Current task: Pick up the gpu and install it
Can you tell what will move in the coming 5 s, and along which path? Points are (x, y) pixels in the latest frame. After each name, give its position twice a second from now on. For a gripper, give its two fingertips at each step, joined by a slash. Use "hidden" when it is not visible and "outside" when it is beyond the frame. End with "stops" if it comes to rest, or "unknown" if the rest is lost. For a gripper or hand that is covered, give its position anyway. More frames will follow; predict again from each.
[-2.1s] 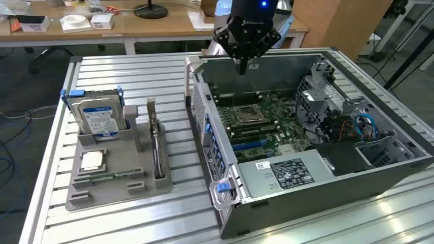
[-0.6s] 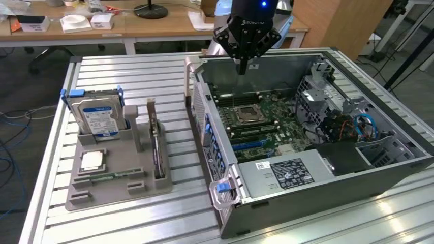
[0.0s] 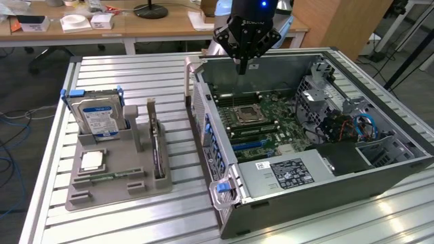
gripper: (241, 83)/(240, 83) (241, 83)/(240, 83) (240, 83)/(240, 83) (235, 84)/(235, 84) (231, 84)/(231, 84) (229, 84)/(229, 84) (229, 84)/(229, 84) (228, 84)/(228, 84) (226, 85)/(226, 85) (225, 85)/(224, 85) (223, 86)/(223, 86)

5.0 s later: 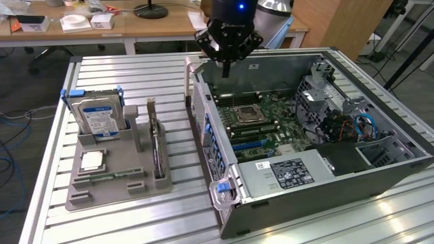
gripper: (223, 86)/(223, 86) (221, 86)/(221, 86) (219, 86)/(218, 86) (216, 87)/(216, 87) (214, 87)/(214, 87) (212, 88)/(212, 88) (210, 88)/(210, 88) (208, 88)/(208, 88) (206, 89)/(206, 89) stops

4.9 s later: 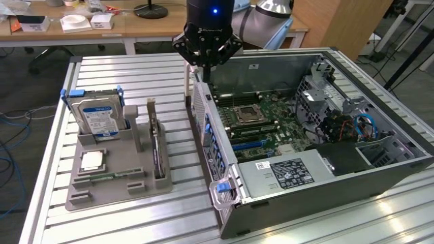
gripper: (203, 89)/(203, 89) (202, 89)/(201, 89) (200, 90)/(200, 90) (198, 90)/(198, 90) (196, 90)/(196, 90) (194, 91)/(193, 91) (191, 91)/(191, 91) (189, 92)/(189, 92) (188, 92)/(187, 92) (186, 92)/(185, 92) (184, 92)/(184, 92)

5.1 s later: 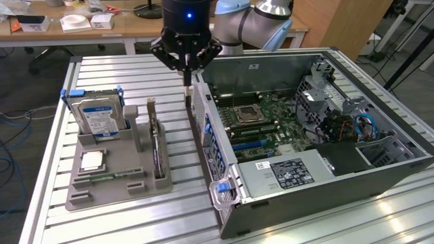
gripper: (184, 93)/(183, 93) (182, 93)/(182, 93) (180, 93)/(180, 93) (179, 93)/(178, 93) (177, 94)/(177, 94) (175, 94)/(175, 94) (174, 94)/(174, 94) (172, 95)/(172, 95) (171, 95)/(171, 95) (169, 95)/(169, 95) (167, 96)/(167, 96)

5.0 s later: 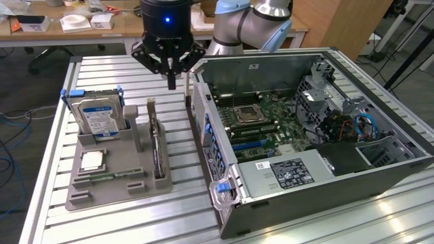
gripper: (167, 96)/(167, 96) (165, 96)/(164, 96) (162, 96)/(162, 96) (160, 97)/(160, 97) (158, 97)/(158, 97) (156, 98)/(156, 98) (154, 98)/(154, 98) (153, 98)/(152, 98) (150, 99)/(150, 99) (148, 99)/(148, 99) (146, 99)/(146, 99)

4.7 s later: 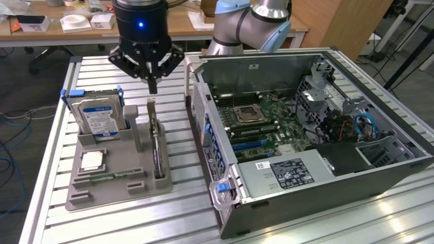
gripper: (147, 99)/(147, 99) (145, 99)/(145, 99) (143, 100)/(143, 100) (142, 100)/(142, 100) (141, 100)/(141, 100) (140, 100)/(140, 100) (139, 101)/(138, 101) (137, 101)/(137, 101) (136, 101)/(136, 101) stops

